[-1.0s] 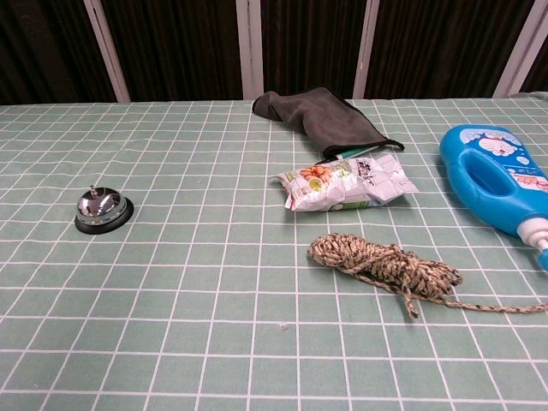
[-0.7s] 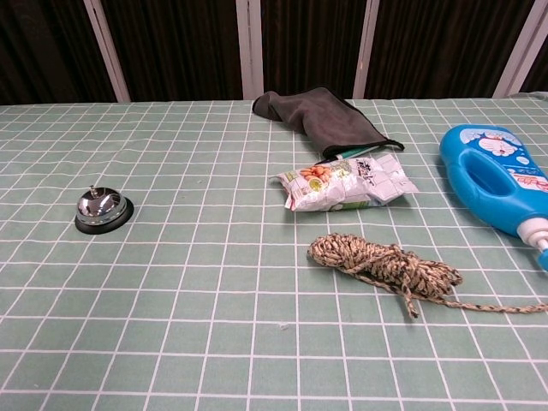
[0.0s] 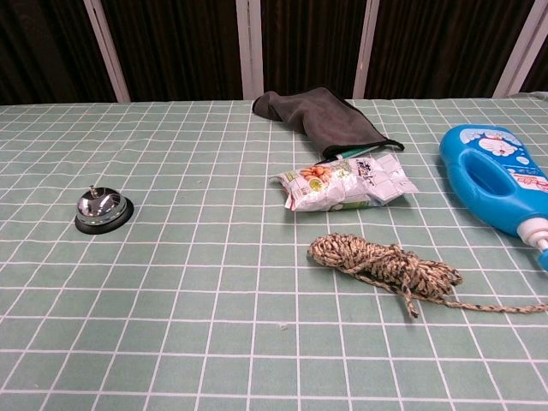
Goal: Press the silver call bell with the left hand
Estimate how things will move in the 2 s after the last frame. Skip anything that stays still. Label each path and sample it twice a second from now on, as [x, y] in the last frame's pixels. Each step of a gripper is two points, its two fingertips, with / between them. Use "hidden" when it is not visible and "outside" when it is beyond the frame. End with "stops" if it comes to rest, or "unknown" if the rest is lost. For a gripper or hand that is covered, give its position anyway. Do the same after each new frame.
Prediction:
left gripper: outside [74, 156]/[20, 203] [95, 173]/[45, 217] [95, 178]/[48, 222] [50, 122]/[20, 166]

